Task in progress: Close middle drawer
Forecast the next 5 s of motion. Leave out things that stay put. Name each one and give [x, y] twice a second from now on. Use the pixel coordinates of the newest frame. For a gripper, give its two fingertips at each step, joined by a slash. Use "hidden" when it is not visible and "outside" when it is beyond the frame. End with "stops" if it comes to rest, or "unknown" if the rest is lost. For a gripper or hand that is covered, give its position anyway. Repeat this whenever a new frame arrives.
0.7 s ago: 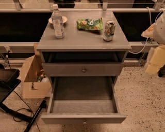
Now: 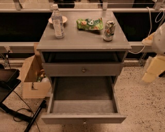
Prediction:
robot gripper: [143, 83]/[142, 42] [127, 102]/[133, 66] [114, 115]/[122, 87] [109, 123]/[116, 101] [106, 128]/[113, 110] [105, 131]/[111, 116] [102, 131]/[109, 117] [96, 131]/[104, 118] [91, 130]/[99, 119] [90, 129]/[98, 119] [88, 128]/[96, 118]

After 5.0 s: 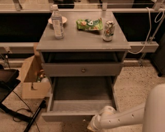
gray wooden drawer with round knob: [83, 96] [83, 93] [83, 90] [83, 87] [83, 85] [83, 82] [83, 80] [82, 77] [82, 75] stops
robot gripper: [88, 128]/[96, 118] [87, 125]/[94, 116] [85, 123]/[93, 115] [84, 120]/[91, 112] [84, 115]/[91, 108] [84, 111]/[90, 104] [85, 107]/[91, 100] [87, 103]/[92, 97] [88, 98]/[93, 93] [90, 98]/[95, 92] [93, 98]/[98, 92]

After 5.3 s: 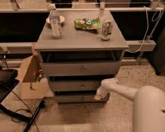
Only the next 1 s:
robot gripper: [95, 98]/[100, 92] [104, 98]/[109, 90] [113, 102]/[117, 92]

